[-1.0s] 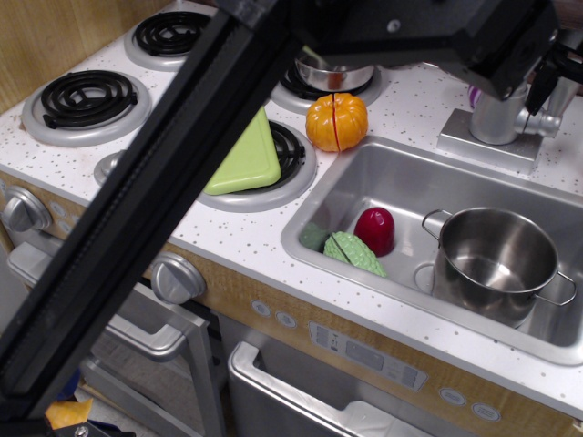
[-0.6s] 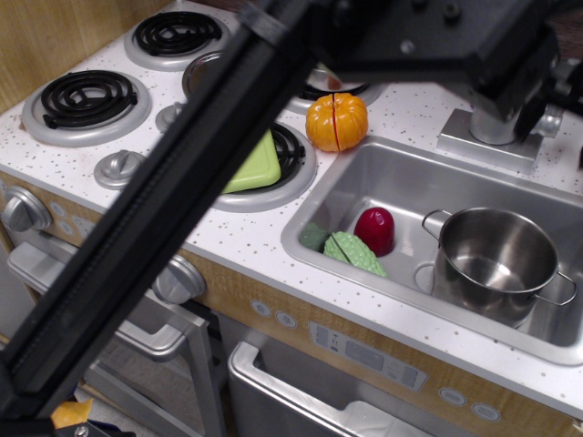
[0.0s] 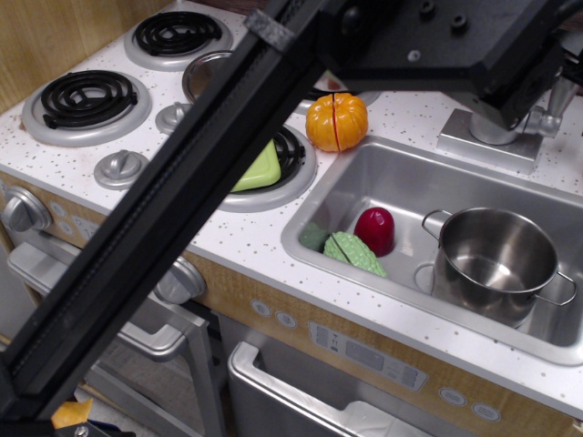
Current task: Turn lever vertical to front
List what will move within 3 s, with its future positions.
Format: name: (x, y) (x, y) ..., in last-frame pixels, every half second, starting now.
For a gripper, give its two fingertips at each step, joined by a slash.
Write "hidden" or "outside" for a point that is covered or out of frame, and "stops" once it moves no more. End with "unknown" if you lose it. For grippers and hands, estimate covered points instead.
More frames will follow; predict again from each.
silver faucet lever: (556, 104) (556, 104) (556, 104) (553, 108) (551, 112) (546, 126) (541, 139)
black robot gripper: (527, 102)/(581, 126) (539, 77)/(581, 95) (544, 76)/(581, 89) (539, 90)/(576, 105) (535, 104)/(570, 120) (528, 127)/(563, 142) (521, 151)/(555, 164)

